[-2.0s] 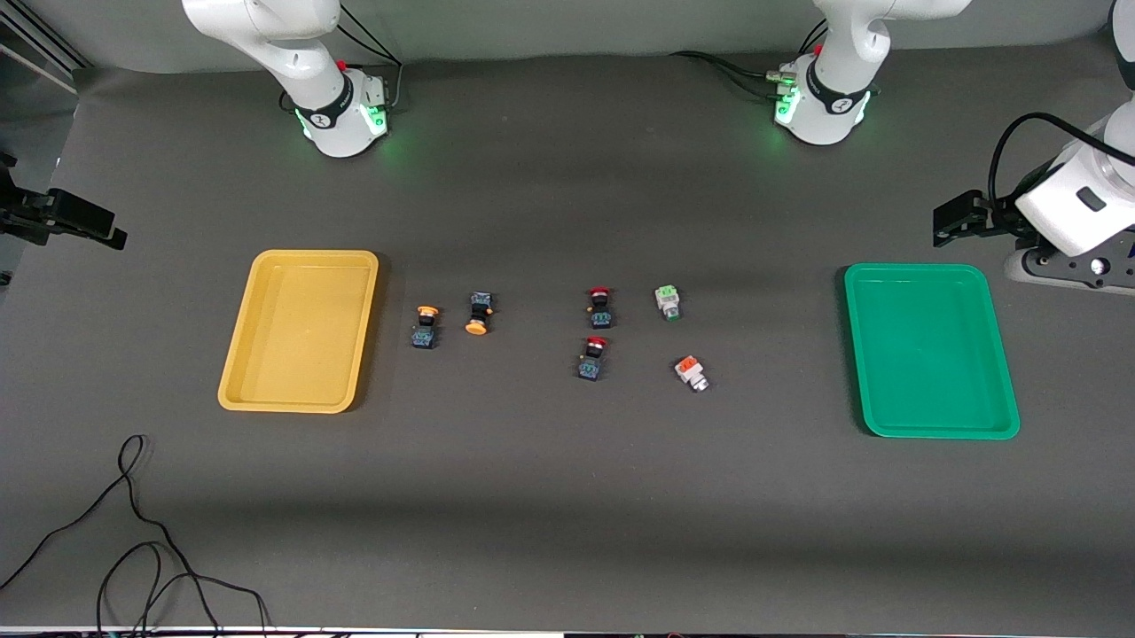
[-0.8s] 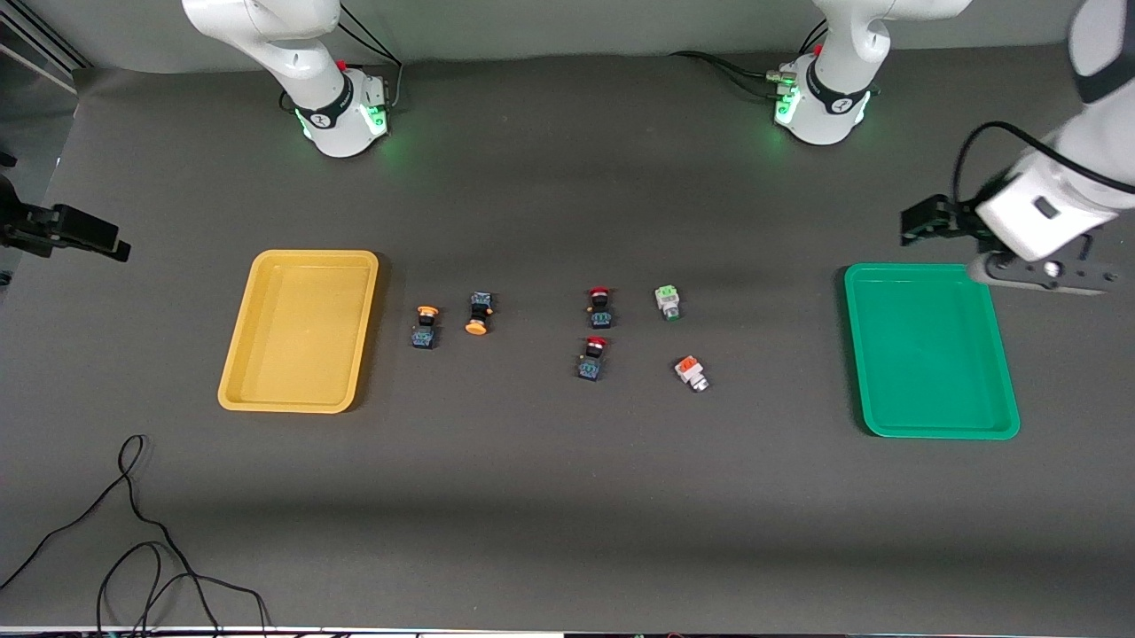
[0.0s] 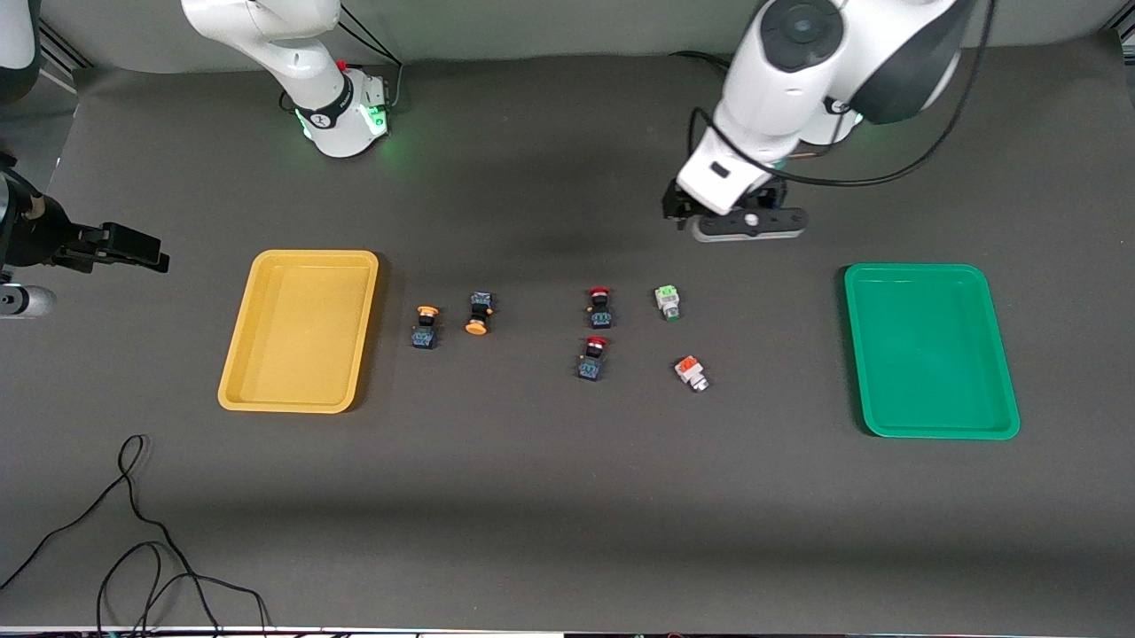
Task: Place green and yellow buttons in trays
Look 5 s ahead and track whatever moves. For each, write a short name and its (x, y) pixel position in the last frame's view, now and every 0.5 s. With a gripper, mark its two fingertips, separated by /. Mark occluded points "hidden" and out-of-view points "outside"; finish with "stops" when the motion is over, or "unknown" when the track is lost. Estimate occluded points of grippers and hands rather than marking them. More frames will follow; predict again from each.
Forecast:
yellow-capped black button: (426, 326) (426, 326) (426, 326) (426, 326) (426, 326) (425, 326) (419, 325) (398, 325) (364, 327) (330, 329) (322, 331)
green and white button: (667, 301) (667, 301) hidden hidden hidden (712, 303) (911, 321) (986, 336) (952, 348) (919, 360) (910, 363)
robot's left gripper: (684, 225)/(744, 221) (662, 260)/(718, 255) (651, 313)/(698, 306) (645, 306)/(688, 299) (657, 303)/(676, 300) (717, 308)/(740, 301) (924, 313)/(951, 310) (938, 346)/(961, 347) (901, 351)/(921, 352) (955, 349)/(1007, 349) (874, 361)/(929, 358)
robot's right gripper: (95, 266)/(164, 266) (168, 278)/(236, 280) (308, 308)/(368, 311) (375, 318)/(425, 322) (393, 315)/(439, 318) (402, 331)/(445, 334) (417, 337)/(436, 338) (349, 317)/(370, 319) (266, 322)/(286, 322) (306, 337)/(325, 337) (313, 339)/(333, 339)

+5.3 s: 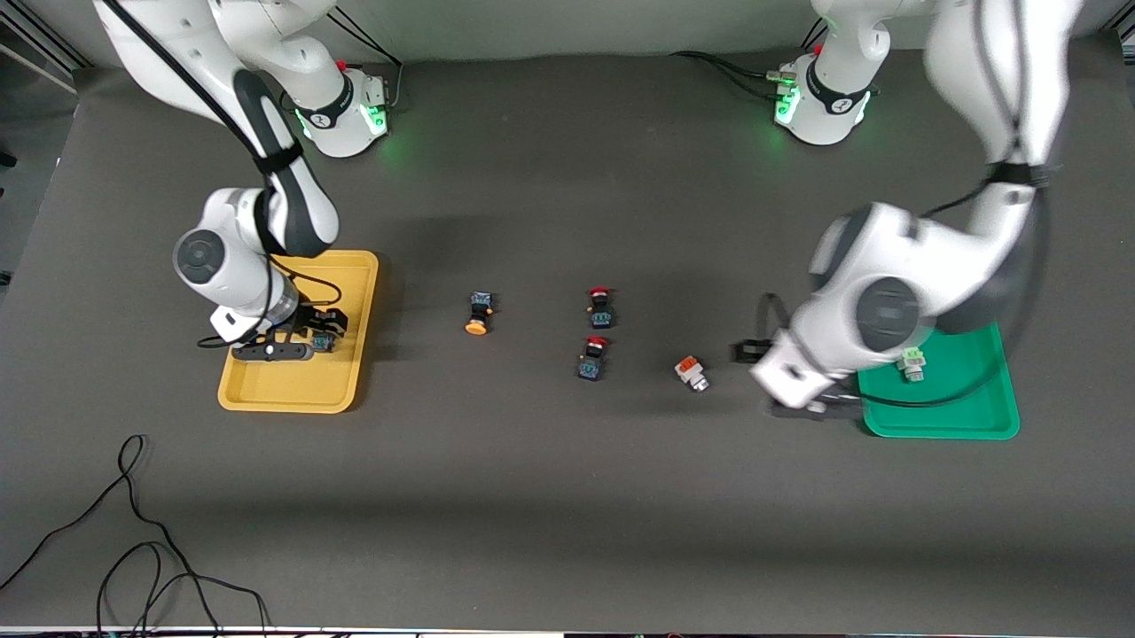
yellow-capped black button: (479, 314) (479, 314) (479, 314) (479, 314) (477, 315) (455, 322) (340, 321) (245, 320) (253, 326) (274, 331) (284, 335)
orange and white button: (692, 372) (692, 372) (692, 372) hidden (749, 366) (922, 328) (1005, 329) (977, 342) (967, 344) stops
robot's left gripper: (753, 359)/(808, 359) (693, 368)/(739, 343) (678, 390)/(714, 361) (679, 385)/(700, 369) (724, 386)/(743, 375) (918, 326)/(945, 321) (1020, 328)/(1046, 328) (963, 343)/(985, 344) (983, 341)/(1034, 343) (1055, 317)/(1126, 317) (1050, 250)/(1130, 253)
robot's right gripper: (307, 334)/(339, 334) (301, 316)/(348, 317) (425, 311)/(471, 317) (450, 319)/(491, 331) (467, 303)/(502, 313) (463, 320)/(482, 326) (363, 308)/(387, 312) (252, 322)/(276, 321) (239, 324)/(262, 324) (280, 333)/(302, 331) (273, 335)/(294, 333)

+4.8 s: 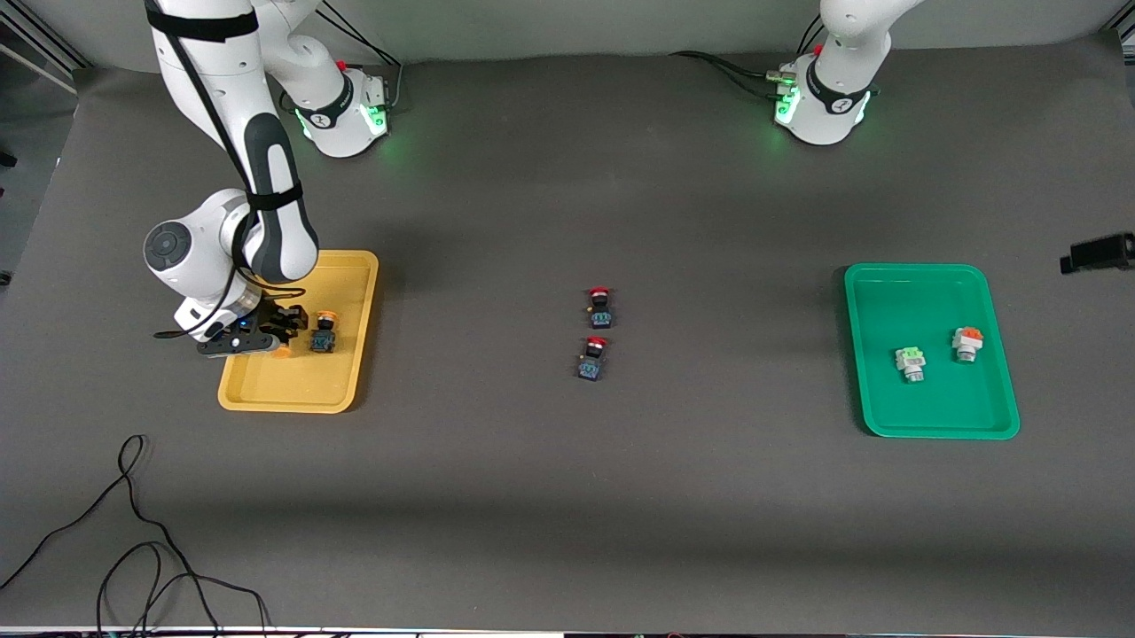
robot's left gripper: (1066, 268)/outside (993, 234)/(1075, 243) (955, 238)/(1033, 248) (959, 238)/(1036, 247) (961, 238)/(1038, 247) (961, 236)/(1039, 245) (965, 236)/(1043, 245) stops
robot's right gripper: (274, 336)/(296, 333) (265, 336)/(303, 332) (250, 339)/(293, 335) (186, 325)/(231, 320) (82, 265)/(142, 261) (54, 242)/(122, 242) (57, 241)/(125, 241) (71, 252)/(138, 251) (59, 266)/(127, 264) (76, 262)/(144, 263) (62, 256)/(132, 254)

